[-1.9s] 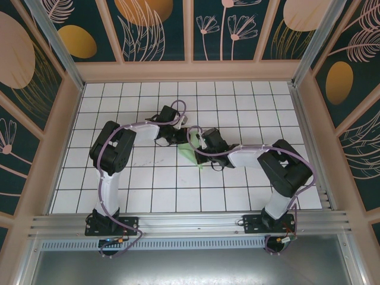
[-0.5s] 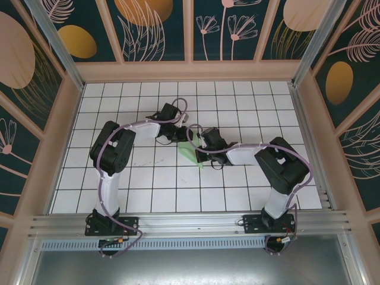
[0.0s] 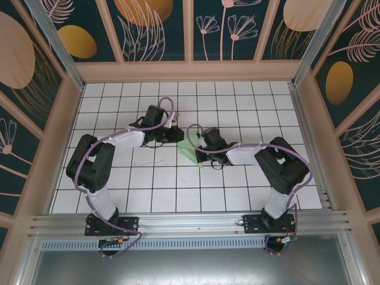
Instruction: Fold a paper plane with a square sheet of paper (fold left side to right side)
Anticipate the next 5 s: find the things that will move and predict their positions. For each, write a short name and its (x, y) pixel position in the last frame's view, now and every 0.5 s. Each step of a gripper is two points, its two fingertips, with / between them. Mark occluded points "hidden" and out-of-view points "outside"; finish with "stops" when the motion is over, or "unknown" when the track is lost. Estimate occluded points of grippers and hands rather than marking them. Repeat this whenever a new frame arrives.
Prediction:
robot's left gripper: (183, 137)/(185, 137) (189, 151)/(191, 150) (187, 153)/(189, 153) stops
robot's right gripper: (198, 153)/(199, 153) (198, 153)/(198, 153) (197, 152)/(198, 152) (197, 152)/(198, 152) (197, 149)/(203, 148) (195, 158)/(195, 158) (193, 160)/(194, 160) (195, 161)/(196, 161) (197, 163)/(197, 163) (200, 166)/(201, 166) (201, 164)/(202, 164)

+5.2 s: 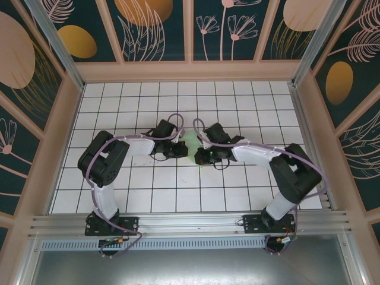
robot's left gripper: (187, 154)/(187, 154) (186, 154)/(187, 154) (189, 155)/(190, 155) (193, 157)/(193, 157) (192, 157)/(193, 157) (190, 155)/(190, 155) (180, 148)/(180, 148) (170, 143)/(173, 143) (165, 144)/(173, 141) (173, 153)/(180, 149) (178, 154)/(185, 150)
robot's right gripper: (196, 161)/(197, 161) (198, 163)/(199, 163) (199, 163)/(199, 163) (199, 163)/(199, 163) (199, 163)/(199, 163) (199, 163)/(199, 163) (199, 163)/(199, 163) (199, 162)/(199, 162) (198, 146)/(208, 146) (199, 153)/(204, 152) (201, 151)/(202, 151)

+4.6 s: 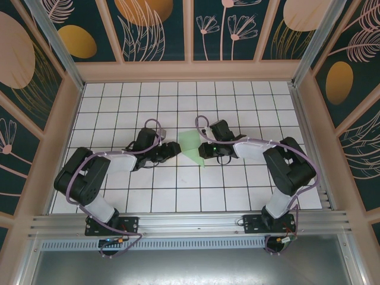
robot's left gripper: (174, 154)/(181, 150) (179, 153)/(186, 149) (183, 150)/(189, 147) (186, 146)/(190, 143) (187, 144)/(191, 141) (188, 143)/(191, 141) (186, 144)/(191, 141) (174, 138)/(182, 133) (178, 147)/(183, 144) (185, 147)/(190, 144) (186, 149)/(191, 146)
robot's right gripper: (200, 152)/(202, 152) (203, 152)/(203, 152) (204, 150)/(204, 150) (203, 148)/(211, 147) (193, 157)/(202, 153) (194, 159)/(203, 155) (197, 158)/(200, 156) (196, 158)/(196, 158) stops

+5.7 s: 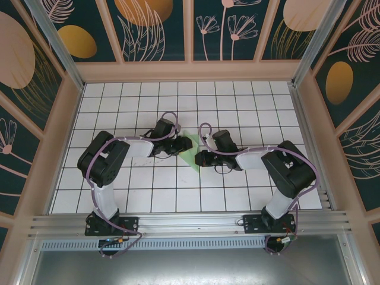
robot's left gripper: (186, 149)/(192, 146) (186, 149)/(192, 146) (186, 149)/(192, 146) (186, 149)/(192, 146) (186, 149)/(192, 146) (187, 149)/(192, 146) (185, 149)/(191, 146) (192, 140)/(195, 139) (192, 145)/(195, 144) stops
robot's right gripper: (194, 160)/(196, 160) (195, 155)/(201, 155) (195, 148)/(200, 149) (197, 149)/(197, 149) (199, 150)/(199, 150) (198, 150)/(198, 150) (198, 150)/(198, 150) (198, 150)/(198, 150) (198, 150)/(198, 150) (197, 150)/(198, 150) (197, 146)/(200, 147)

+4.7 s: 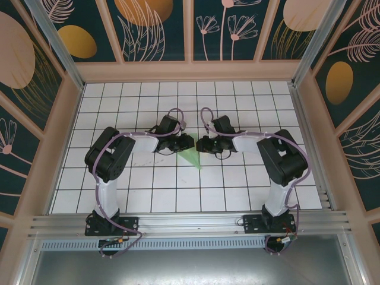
robot's right gripper: (197, 148)/(201, 149) (190, 158)/(192, 158) (190, 164)/(193, 164) (192, 166)/(194, 166) (192, 167)/(194, 167) (193, 159)/(195, 160) (193, 161)/(195, 162) (193, 163)/(196, 163) (194, 164)/(196, 164) (196, 167)/(198, 167) (199, 167)/(202, 167)

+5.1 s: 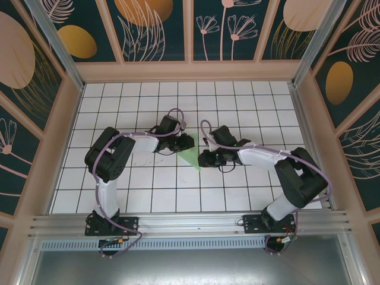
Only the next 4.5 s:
robot's left gripper: (191, 146)/(194, 145) (191, 146)/(194, 145) (191, 146)/(194, 145) (191, 146)/(194, 145) (191, 146)/(194, 145) (191, 146)/(194, 145) (189, 144)/(192, 143) (193, 149)/(195, 148) (195, 153)/(196, 152) (194, 153)/(195, 153)

